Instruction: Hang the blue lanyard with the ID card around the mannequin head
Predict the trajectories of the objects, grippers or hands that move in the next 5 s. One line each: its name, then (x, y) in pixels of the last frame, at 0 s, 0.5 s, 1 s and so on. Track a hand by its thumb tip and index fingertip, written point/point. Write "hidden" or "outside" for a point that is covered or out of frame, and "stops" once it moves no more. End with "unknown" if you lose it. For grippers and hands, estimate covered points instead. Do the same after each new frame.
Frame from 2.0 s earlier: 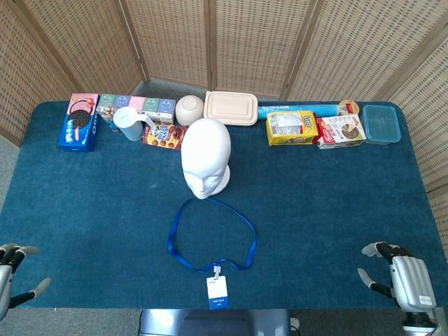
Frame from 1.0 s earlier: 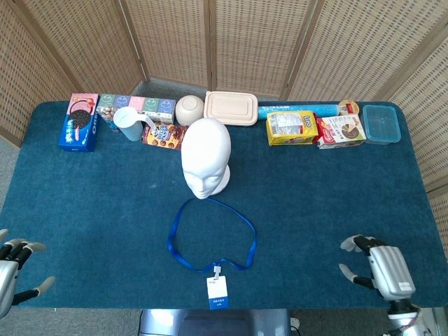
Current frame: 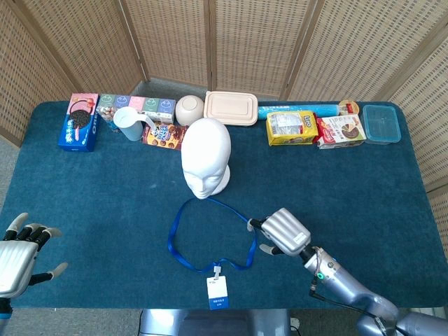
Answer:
left robot hand: (67, 264)/(61, 234) (68, 262)/(63, 233) (70, 262)/(65, 233) (71, 263)/(67, 233) stops
right robot hand: (260, 246)/(249, 229) (248, 241)/(235, 227) (247, 237)/(234, 227) (248, 236)/(237, 229) (250, 234)/(241, 226) (251, 233)/(243, 225) (252, 234)/(243, 226) (252, 235)/(242, 228) (249, 234)/(241, 227) (247, 233)/(239, 226) (244, 232)/(238, 226)

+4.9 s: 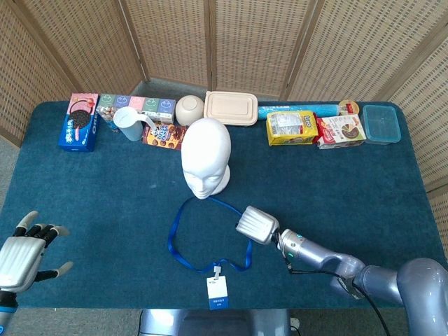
left robot hand: (72, 262)/(69, 234) (71, 262)/(68, 233) (92, 247)/(101, 224) (121, 235)/(135, 220) (151, 229)/(159, 222) (163, 230)/(171, 225) (172, 230)/(179, 225) (176, 230)/(184, 226) stops

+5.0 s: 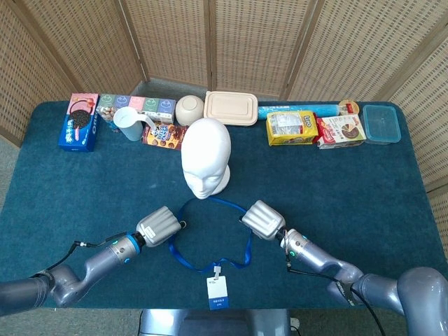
blue lanyard with ID card: (211, 255) (212, 255) (214, 255) (214, 255) (216, 255) (216, 255) (216, 255) (215, 254) (213, 253) (207, 248) (207, 230)
left robot hand: (176, 230)/(184, 225) (179, 229)/(187, 224) (183, 228)/(192, 223) (183, 229)/(190, 224) (186, 226)/(193, 221) (186, 227)/(192, 222) (185, 225)/(189, 222) (184, 223)/(188, 220) (179, 220)/(183, 216) (162, 215)/(166, 209) (156, 210)/(160, 202)
right robot hand: (246, 227)/(241, 220) (248, 226)/(242, 220) (248, 226)/(242, 220) (248, 226)/(242, 220) (249, 226)/(244, 220) (249, 226)/(244, 220) (250, 225)/(244, 219) (249, 225)/(244, 218) (248, 223)/(243, 217) (250, 223)/(245, 217) (256, 217)/(253, 211)

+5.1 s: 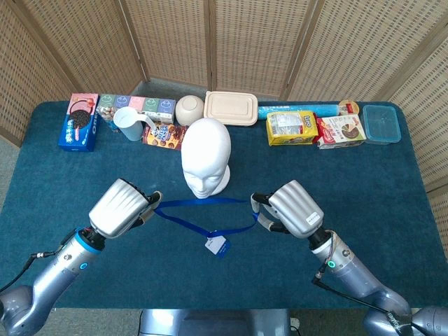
blue lanyard with ID card: (208, 225) (202, 205) (195, 197) (192, 180) (191, 168) (192, 160) (194, 154) (197, 151) (199, 150) (201, 151) (203, 152)
left robot hand: (155, 209)/(160, 200) (145, 194)/(148, 185) (134, 179)/(137, 171) (130, 159)/(131, 152) (136, 141)/(138, 133) (141, 128)/(143, 121) (145, 122)/(146, 114) (149, 119)/(151, 111) (152, 120)/(155, 112) (153, 125)/(156, 116) (155, 130)/(160, 121)
right robot hand: (258, 216)/(255, 209) (259, 202)/(257, 196) (254, 190)/(252, 183) (247, 172)/(246, 166) (242, 153)/(241, 147) (240, 138)/(239, 133) (244, 127)/(243, 121) (247, 120)/(247, 114) (250, 119)/(250, 113) (251, 123)/(251, 116) (254, 125)/(254, 119)

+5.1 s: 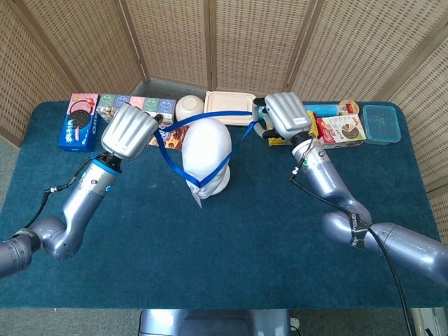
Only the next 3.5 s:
blue lanyard with ID card: (204, 152) (216, 164) (214, 169) (216, 180) (221, 190) stops
left robot hand: (155, 132)/(160, 123) (153, 143)/(160, 125) (158, 148)/(162, 126) (156, 149)/(158, 125) (146, 151)/(146, 128) (125, 166)/(117, 147) (90, 204)/(76, 188) (58, 249)/(41, 237)
right robot hand: (255, 125)/(255, 119) (255, 129)/(264, 127) (250, 133)/(263, 129) (257, 144)/(268, 128) (266, 149)/(276, 128) (279, 154)/(288, 132) (304, 179)/(315, 157) (336, 221)/(350, 201)

